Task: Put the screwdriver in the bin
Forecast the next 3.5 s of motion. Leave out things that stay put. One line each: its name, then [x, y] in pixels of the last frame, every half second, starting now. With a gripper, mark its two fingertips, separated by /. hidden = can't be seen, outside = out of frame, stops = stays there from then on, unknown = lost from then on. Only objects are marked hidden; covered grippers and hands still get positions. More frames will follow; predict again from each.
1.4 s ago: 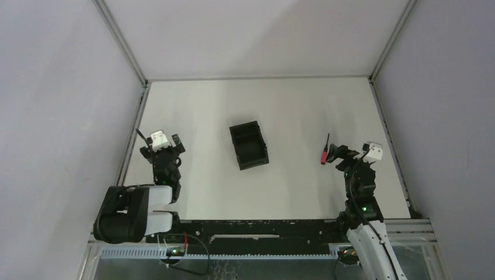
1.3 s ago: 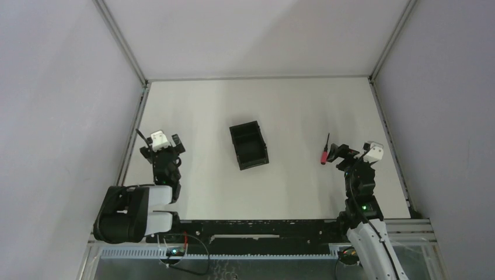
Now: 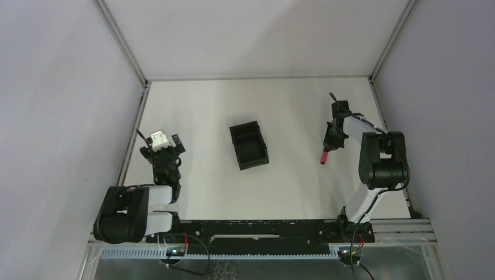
red-handled screwdriver: [325, 152] [320, 131] [278, 120] [255, 135] [254, 147] stops
right gripper: [324, 149]/[328, 150] [318, 128]/[322, 129] [275, 117]/[279, 116] [252, 134]/[256, 132] [255, 146]/[259, 144] [274, 144]/[281, 144] [293, 143]/[303, 144] [308, 145]/[319, 147]

